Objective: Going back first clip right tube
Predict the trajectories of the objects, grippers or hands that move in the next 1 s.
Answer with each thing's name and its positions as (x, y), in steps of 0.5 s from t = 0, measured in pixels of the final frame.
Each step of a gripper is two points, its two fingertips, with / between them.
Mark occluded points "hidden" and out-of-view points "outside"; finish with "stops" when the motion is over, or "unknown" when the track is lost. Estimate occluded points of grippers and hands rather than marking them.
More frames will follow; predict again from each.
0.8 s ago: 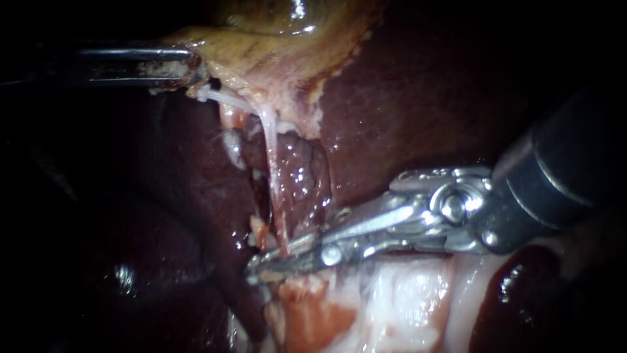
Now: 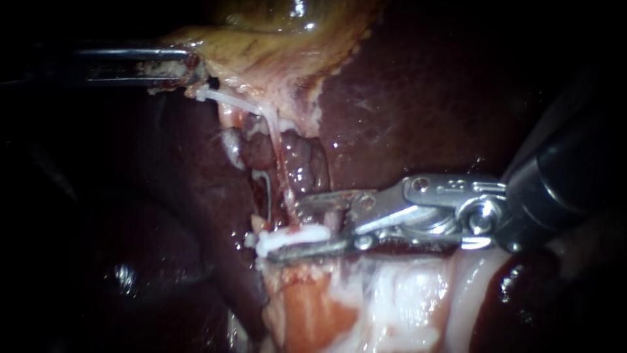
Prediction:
right gripper: (299, 205)/(267, 257) (348, 172)/(346, 235) (388, 168)/(388, 233)

